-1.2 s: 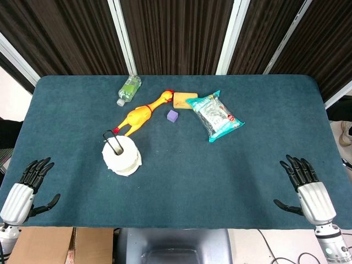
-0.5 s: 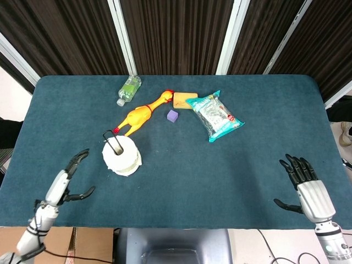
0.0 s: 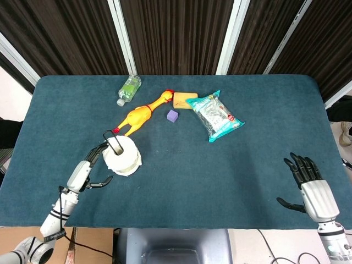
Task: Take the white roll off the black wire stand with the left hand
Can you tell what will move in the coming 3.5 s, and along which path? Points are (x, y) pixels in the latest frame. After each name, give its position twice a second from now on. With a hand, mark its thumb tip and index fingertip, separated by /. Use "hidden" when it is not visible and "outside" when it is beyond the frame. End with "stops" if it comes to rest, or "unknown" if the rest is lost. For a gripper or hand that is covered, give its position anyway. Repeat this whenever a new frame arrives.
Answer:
white paper roll: (122, 156) (123, 155) (122, 150) (112, 133) (86, 109) (62, 118) (82, 142) (86, 146)
left robot hand: (112, 177)/(107, 145) (119, 169)/(113, 140) (119, 161)/(115, 136) (110, 146)/(105, 123) (85, 127)/(75, 102) (64, 134)/(53, 112) (84, 154)/(78, 134) (88, 156)/(75, 131)

